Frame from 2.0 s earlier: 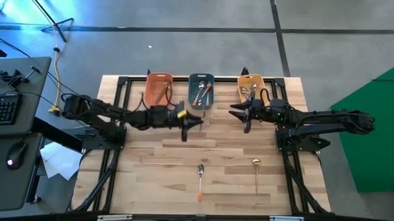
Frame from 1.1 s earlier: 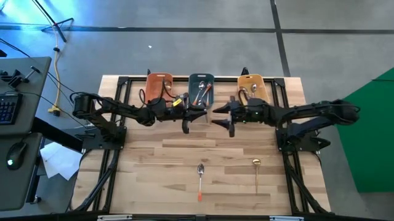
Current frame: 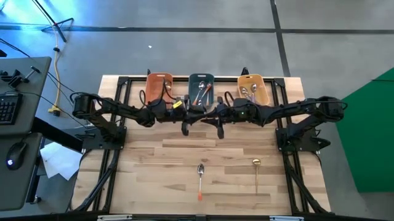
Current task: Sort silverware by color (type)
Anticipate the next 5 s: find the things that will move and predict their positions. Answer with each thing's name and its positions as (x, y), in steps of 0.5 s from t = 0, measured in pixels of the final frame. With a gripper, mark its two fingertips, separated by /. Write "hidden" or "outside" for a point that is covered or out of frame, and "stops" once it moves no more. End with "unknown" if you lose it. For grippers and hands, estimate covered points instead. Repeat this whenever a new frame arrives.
purple-handled spoon: (206, 112) (209, 114) (220, 95) (244, 76) (249, 80) (249, 88) (250, 92) (251, 94) stops
robot's left gripper: (207, 111)/(207, 114) (204, 109)/(204, 116) (198, 112)/(198, 119) (198, 117)/(198, 123) (198, 119)/(198, 126) (198, 119)/(198, 126) (198, 119)/(198, 126) (198, 119)/(198, 126) (198, 119)/(198, 126) (198, 121)/(198, 128) (199, 135)/(199, 141)
robot's right gripper: (201, 121)/(201, 119) (204, 119)/(204, 117) (219, 101)/(220, 99) (248, 84)/(250, 83) (256, 92)/(257, 91) (254, 99)/(255, 98) (256, 99)/(258, 98) (261, 102)/(263, 102) (258, 100)/(261, 100) (256, 95)/(261, 93) (246, 99)/(247, 99)

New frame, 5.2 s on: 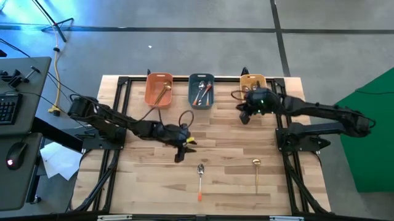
orange-handled spoon: (200, 181) (200, 181) (200, 181) (200, 174) (204, 134) (207, 93) (201, 90) stops
robot's left gripper: (197, 144)/(196, 150) (200, 158)/(200, 166) (202, 165)/(202, 170) (201, 161)/(201, 161) (199, 107)/(199, 107) (200, 80)/(200, 80) (195, 78)/(195, 78) (197, 81)/(197, 81) (197, 83)/(197, 83) (197, 76)/(199, 78) (194, 77)/(195, 79)

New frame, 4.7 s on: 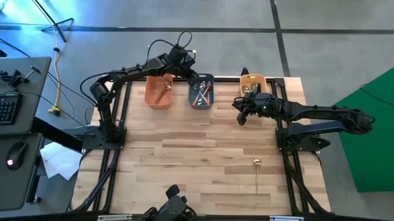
gold spoon: (257, 174) (257, 174) (257, 174) (257, 174) (257, 174) (257, 174) (257, 174) (257, 174) (256, 172) (253, 166) (243, 156)
robot's left gripper: (196, 74)/(198, 76) (196, 79)/(197, 80) (191, 94)/(191, 95) (189, 112)/(189, 113) (189, 120)/(189, 121) (189, 125)/(189, 125) (189, 125)/(189, 125) (189, 125)/(189, 125) (189, 125)/(189, 125) (189, 120)/(190, 120) (197, 127)/(197, 127)
robot's right gripper: (233, 104)/(233, 103) (234, 103)/(235, 102) (235, 102)/(236, 100) (233, 114)/(233, 114) (242, 138)/(242, 138) (260, 161)/(260, 160) (259, 170)/(264, 168) (256, 164)/(261, 163) (255, 162)/(257, 162) (251, 157)/(251, 157) (242, 149)/(242, 149)

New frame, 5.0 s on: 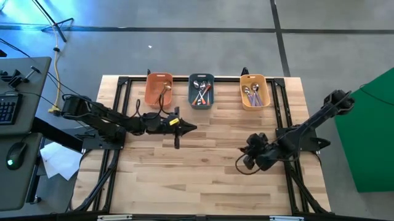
gold spoon: (243, 156) (227, 139) (217, 133) (218, 133) (218, 133) (219, 132) (219, 131) (206, 118) (175, 92) (164, 81) (160, 88)
robot's left gripper: (197, 127)/(197, 127) (198, 135)/(198, 138) (212, 134)/(211, 142) (218, 131)/(217, 140) (219, 128)/(218, 134) (222, 127)/(221, 135) (224, 131)/(224, 131) (214, 119)/(214, 119) (171, 88)/(171, 88) (164, 81)/(164, 81) (162, 86)/(162, 86)
robot's right gripper: (242, 149)/(242, 149) (223, 132)/(223, 132) (214, 127)/(214, 127) (214, 127)/(214, 127) (215, 126)/(215, 126) (215, 125)/(215, 125) (215, 125)/(215, 125) (215, 118)/(217, 112) (214, 112)/(215, 110) stops

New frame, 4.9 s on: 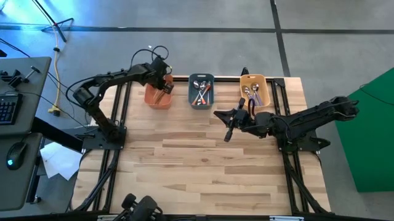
robot's left gripper: (162, 85)/(162, 85) (159, 89)/(160, 89) (159, 92)/(160, 92) (159, 91)/(161, 92) (168, 86)/(169, 87) (178, 102)/(178, 102) (169, 120)/(169, 120) (161, 122)/(161, 122) (155, 123)/(155, 123) stops
robot's right gripper: (214, 112)/(214, 112) (214, 112)/(214, 112) (214, 112)/(214, 112) (214, 113)/(214, 113) (219, 118)/(219, 118) (230, 115)/(230, 115) (240, 117)/(240, 117) (248, 116)/(248, 116) (249, 115)/(249, 115) (249, 111)/(249, 111) (249, 112)/(249, 112)

